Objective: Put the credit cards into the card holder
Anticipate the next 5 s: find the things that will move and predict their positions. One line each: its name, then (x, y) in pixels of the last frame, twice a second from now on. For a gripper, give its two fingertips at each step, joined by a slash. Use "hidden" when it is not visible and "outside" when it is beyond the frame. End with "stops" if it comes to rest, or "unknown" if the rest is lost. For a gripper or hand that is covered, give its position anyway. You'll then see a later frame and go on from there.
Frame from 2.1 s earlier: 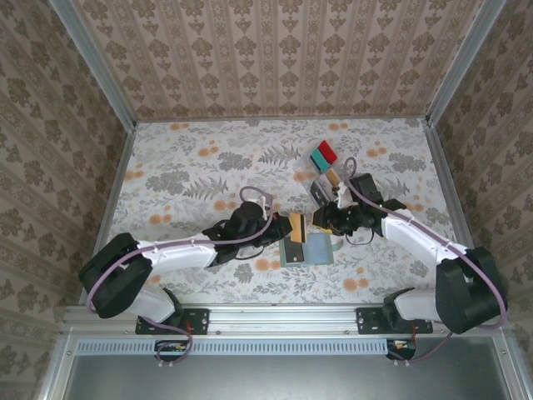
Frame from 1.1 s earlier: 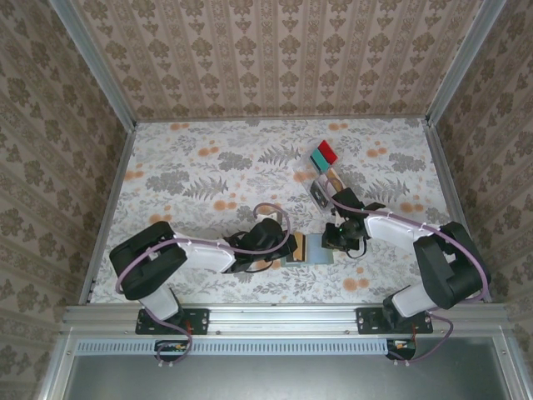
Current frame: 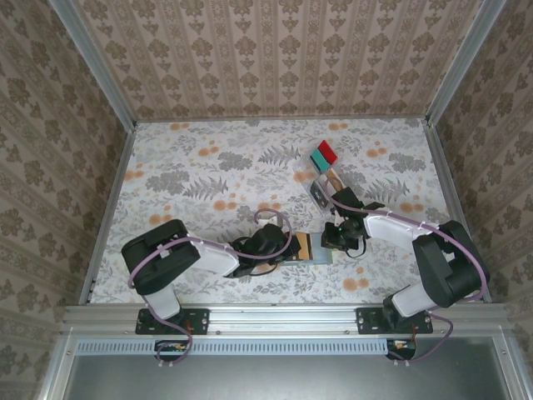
robot's left gripper: (299, 244)/(299, 244) (295, 246)/(295, 246) (296, 246)/(296, 246) (297, 245)/(297, 245) (298, 245)/(299, 244) (298, 248)/(304, 246) (304, 246)/(309, 246) (305, 247)/(313, 246) (305, 249)/(315, 246) (299, 249)/(312, 246) (291, 240)/(305, 237)
robot's right gripper: (325, 246)/(329, 247) (325, 246)/(329, 247) (324, 246)/(329, 247) (324, 246)/(329, 247) (324, 246)/(329, 247) (324, 246)/(329, 247) (324, 246)/(329, 247) (325, 246)/(329, 247) (323, 245)/(326, 246) (324, 243)/(329, 245) (329, 216)/(337, 217)

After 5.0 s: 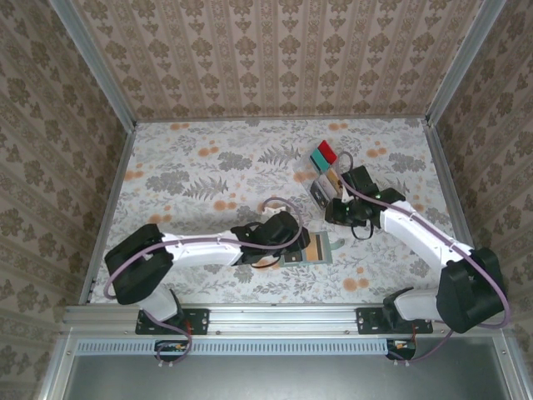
black credit card: (319, 195) (319, 195) (319, 195) hidden hidden hidden hidden (308, 194) (304, 200) (300, 204) (295, 206)
orange credit card: (332, 178) hidden hidden hidden hidden hidden hidden hidden hidden (345, 177) (345, 177)
robot's left gripper: (291, 240)/(305, 237) (274, 234)/(292, 229) (263, 234)/(283, 227) (260, 235)/(280, 229) (259, 235)/(280, 228) (260, 236)/(281, 229) (260, 237)/(281, 231) (261, 238)/(282, 232) (262, 229)/(281, 221) (272, 216)/(286, 208) (282, 213)/(290, 208)
robot's right gripper: (329, 216)/(337, 218) (324, 198)/(332, 196) (319, 192)/(326, 189) (320, 195)/(327, 192) (324, 193)/(330, 190) (326, 190)/(330, 187) (327, 189)/(329, 188) (325, 188)/(325, 188) (325, 196)/(325, 196) (307, 205)/(307, 205) (303, 205)/(303, 205)

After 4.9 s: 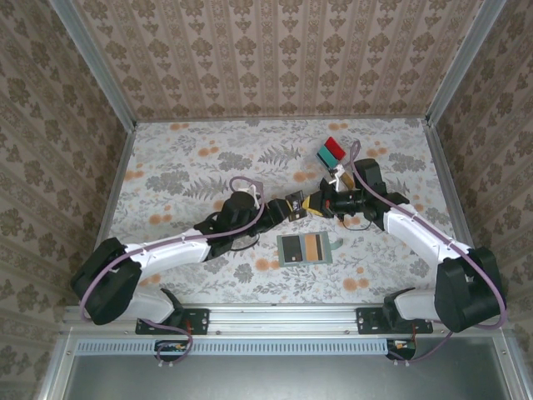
black credit card: (296, 206) (294, 206) (296, 209) (317, 225) (328, 237) (331, 243) (331, 243) (329, 243) (321, 241) (328, 242) (329, 242)
robot's left gripper: (281, 214)/(290, 208) (285, 210)/(289, 207) (286, 210)/(289, 208) (281, 223)/(290, 218) (278, 244)/(291, 241) (276, 243)/(288, 240) (275, 246)/(288, 242) (274, 250)/(287, 246) (277, 250)/(289, 247) stops
robot's right gripper: (304, 206)/(304, 206) (301, 206)/(301, 207) (299, 207)/(300, 208) (315, 218)/(315, 218) (333, 243)/(334, 243) (335, 244)/(335, 244) (335, 244)/(335, 244) (332, 244)/(332, 244) (324, 242)/(324, 242) (332, 243)/(333, 243) (334, 244)/(335, 244)

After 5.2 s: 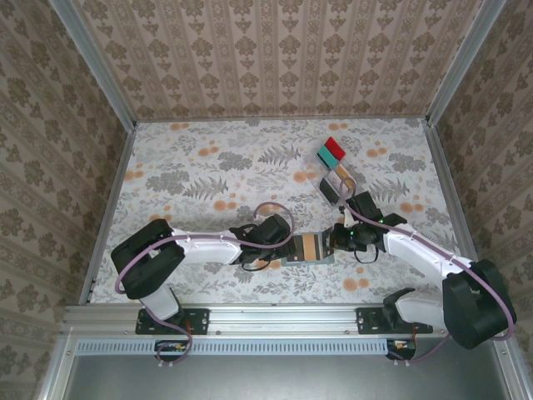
orange card with black stripe: (311, 247) (310, 246) (307, 245) (299, 246) (297, 248) (296, 249) (295, 249) (295, 249) (295, 249) (294, 249) hidden
black credit card: (328, 242) (323, 238) (316, 236) (310, 238) (311, 239) (311, 245) (311, 242) (308, 247) (305, 248) (301, 249) (295, 250)
robot's right gripper: (331, 243)/(331, 243) (325, 239)/(326, 239) (320, 236)/(321, 237) (313, 239)/(314, 239) (317, 240)/(317, 241) (316, 246)/(316, 246) (315, 243)/(315, 243) (313, 249)/(314, 250) (311, 251)/(311, 251) (307, 250)/(308, 251) (299, 252)/(302, 253)

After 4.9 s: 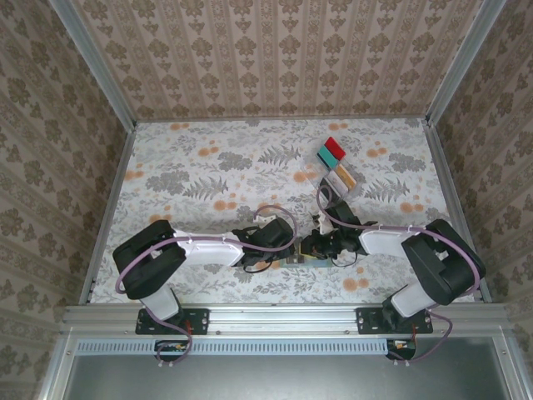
orange credit card: (345, 177) (345, 177) (345, 177) (345, 177) (345, 177) (345, 177) (345, 177) (342, 178) (331, 182) stops
clear rack of cards: (331, 173) (331, 173) (331, 173) (331, 173) (331, 173) (331, 173) (331, 173) (329, 173) (320, 173) stops
robot's left gripper: (279, 249)/(289, 247) (279, 249)/(288, 247) (279, 249)/(288, 247) (279, 249)/(288, 247) (277, 249)/(287, 246) (275, 245)/(286, 242) (269, 238)/(283, 234) (268, 235)/(283, 231) stops
robot's right gripper: (299, 252)/(301, 253) (303, 251)/(307, 252) (299, 251)/(301, 252) (314, 247)/(318, 248) (320, 236)/(328, 237) (346, 197)/(359, 199) (342, 179)/(358, 181) (344, 168)/(360, 173) (327, 177)/(340, 181) (328, 175)/(340, 173) (328, 179)/(338, 176)

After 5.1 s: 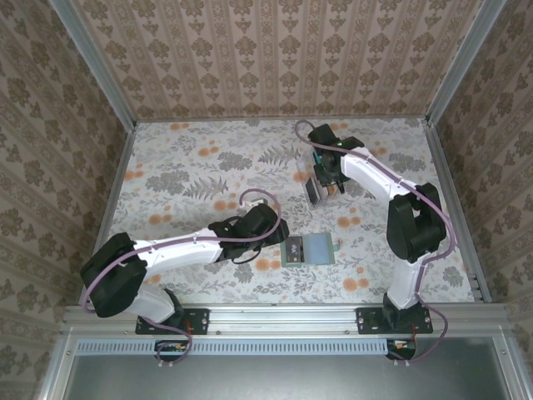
orange credit card: (330, 182) (331, 182) (334, 182) (335, 182) hidden hidden (321, 207) (312, 210) (308, 211) stops
robot's left gripper: (267, 233)/(283, 229) (267, 233)/(283, 229) (267, 233)/(283, 229) (268, 234)/(284, 230) (268, 234)/(284, 230) (270, 230)/(285, 225) (274, 227)/(288, 221) (282, 221)/(294, 214) (293, 216)/(302, 209) (298, 212)/(302, 208) (297, 212)/(297, 212)
robot's right gripper: (328, 180)/(338, 177) (331, 181)/(340, 177) (334, 178)/(341, 175) (337, 176)/(340, 174) (336, 172)/(337, 172) (336, 189)/(336, 189) (324, 206)/(324, 206) (316, 209)/(316, 209) (312, 212)/(312, 212) stops

